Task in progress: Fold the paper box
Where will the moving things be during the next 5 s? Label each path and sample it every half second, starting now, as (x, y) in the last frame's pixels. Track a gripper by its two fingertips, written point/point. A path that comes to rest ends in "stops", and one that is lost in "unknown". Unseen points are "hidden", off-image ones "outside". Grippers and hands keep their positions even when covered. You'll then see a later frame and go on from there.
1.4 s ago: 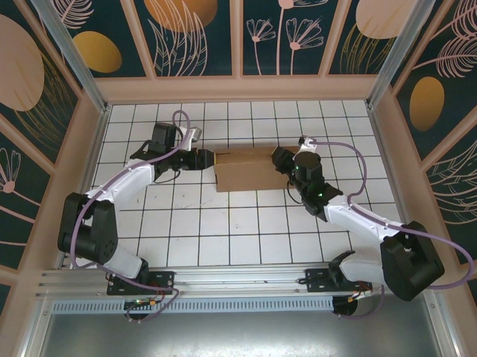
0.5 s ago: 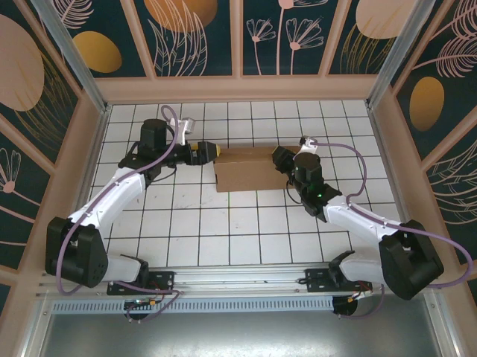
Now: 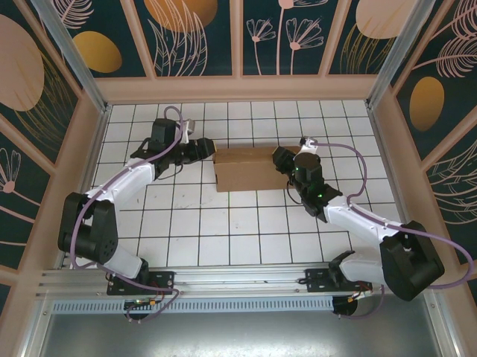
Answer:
robot's left gripper: (205, 152)/(215, 148) (208, 158)/(214, 156) (203, 150)/(217, 146) (213, 159)/(219, 157) (216, 155)/(219, 154) (216, 154)/(219, 153) (216, 153)/(219, 153) (217, 153)/(220, 152) (218, 152)/(221, 151) stops
robot's right gripper: (279, 150)/(285, 152) (279, 150)/(285, 153) (279, 150)/(284, 152) (279, 150)/(285, 153) (279, 146)/(293, 151) (298, 146)/(311, 156) (300, 157)/(300, 157) (297, 154)/(303, 161) (303, 157)/(304, 158) (286, 150)/(310, 139) (292, 161)/(305, 141)

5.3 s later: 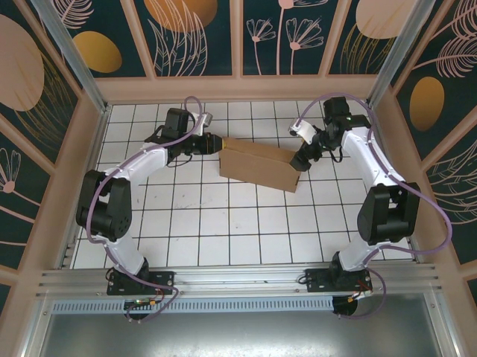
robot's left gripper: (220, 146)/(223, 146) (220, 144)/(224, 144) (220, 144)/(224, 144) (220, 143)/(223, 143) (220, 143)/(224, 143) (219, 144)/(224, 143) (220, 143)/(224, 143) (219, 143)/(224, 143) (217, 145)/(224, 144) (209, 146)/(227, 143) (201, 130)/(220, 127)
robot's right gripper: (291, 163)/(302, 143) (291, 170)/(301, 150) (294, 166)/(299, 157) (294, 163)/(297, 157) (287, 160)/(300, 139) (295, 145)/(306, 146) (303, 156)/(304, 156) (300, 153)/(302, 153) (278, 155)/(300, 138) (272, 154)/(289, 135) (266, 163)/(275, 146)

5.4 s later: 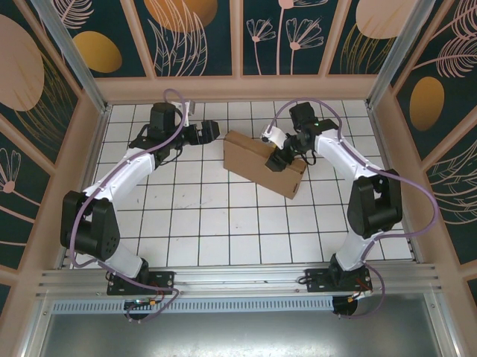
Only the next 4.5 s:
brown cardboard box: (264, 164) (266, 161) (256, 162) (246, 164) (247, 163) (254, 161) (262, 158) stops
robot's left gripper: (197, 130)/(217, 128) (195, 134)/(215, 131) (197, 134)/(216, 130) (197, 146)/(215, 140) (180, 149)/(199, 140) (191, 155)/(205, 145) (203, 155)/(219, 146) (149, 148)/(176, 145) (127, 157)/(155, 153) (127, 165)/(153, 160)
robot's right gripper: (266, 165)/(272, 152) (268, 153)/(278, 137) (265, 168)/(273, 153) (247, 182)/(256, 165) (244, 184)/(259, 163) (246, 172)/(265, 155) (290, 146)/(314, 146) (327, 163)/(353, 168) (322, 164)/(346, 167) (319, 162)/(343, 164)

